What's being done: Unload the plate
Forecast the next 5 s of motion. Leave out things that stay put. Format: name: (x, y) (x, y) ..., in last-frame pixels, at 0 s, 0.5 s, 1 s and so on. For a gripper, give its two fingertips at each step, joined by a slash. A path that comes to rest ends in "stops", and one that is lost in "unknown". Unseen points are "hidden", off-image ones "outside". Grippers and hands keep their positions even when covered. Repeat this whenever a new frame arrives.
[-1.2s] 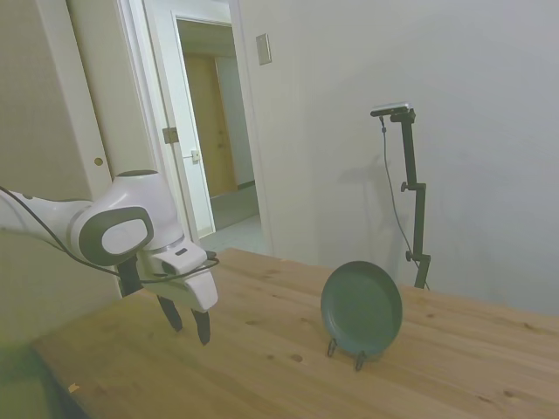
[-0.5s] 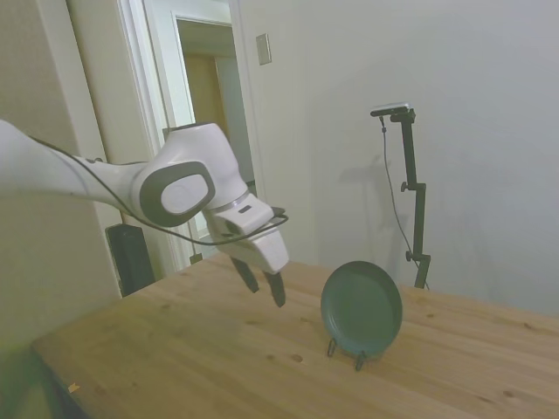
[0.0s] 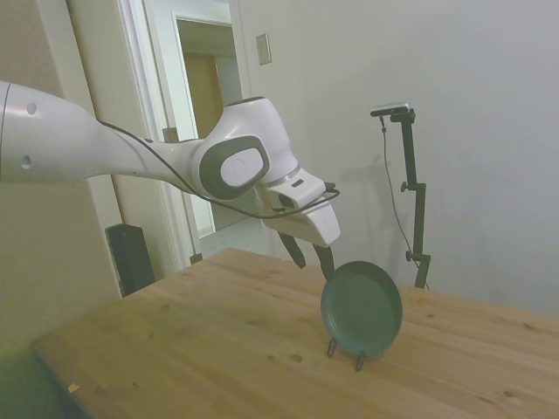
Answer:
green plate: (362, 309) (362, 309) (362, 309) (362, 309) (362, 309) (362, 309) (362, 309) (366, 308) (374, 304) (343, 315) (311, 326)
wire plate stand: (356, 326) (356, 326) (356, 326) (356, 326) (356, 326) (356, 326) (357, 326) (360, 326) (369, 327) stops
gripper: (338, 284)/(312, 271) (354, 271)/(331, 257) (380, 260)/(360, 244) (368, 272)/(352, 253) (368, 271)/(353, 250) (370, 272)/(356, 250) (369, 274)/(357, 256) (365, 270)/(358, 259) (362, 262)/(361, 261) (347, 225)/(347, 225) (275, 246)/(275, 246)

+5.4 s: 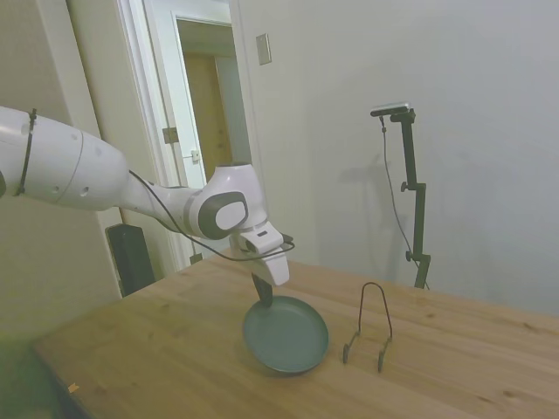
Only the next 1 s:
green plate: (286, 334) (286, 340) (286, 346)
gripper: (268, 301)/(268, 301) (268, 314)/(268, 314) (272, 314)/(267, 311)

